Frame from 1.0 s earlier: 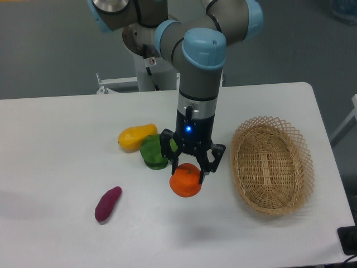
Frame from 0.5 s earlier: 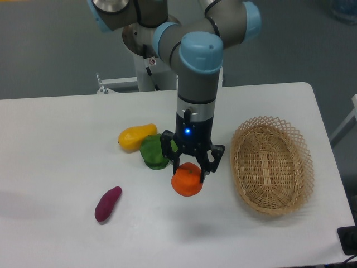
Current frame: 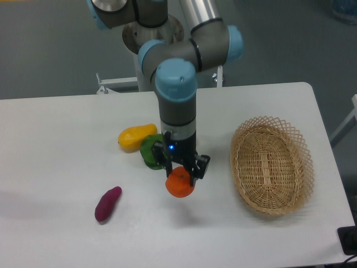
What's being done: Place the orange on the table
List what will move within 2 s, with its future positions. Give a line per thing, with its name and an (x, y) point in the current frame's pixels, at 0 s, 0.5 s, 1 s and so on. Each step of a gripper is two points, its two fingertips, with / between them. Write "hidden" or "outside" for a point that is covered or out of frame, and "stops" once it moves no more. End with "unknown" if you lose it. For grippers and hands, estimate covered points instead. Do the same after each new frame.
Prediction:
orange: (180, 182) (173, 197) (165, 202) (160, 205) (160, 205)
gripper: (191, 182)/(171, 175) (185, 197)/(165, 193) (173, 204)/(153, 201) (170, 204)/(149, 201) (177, 204)/(146, 200)

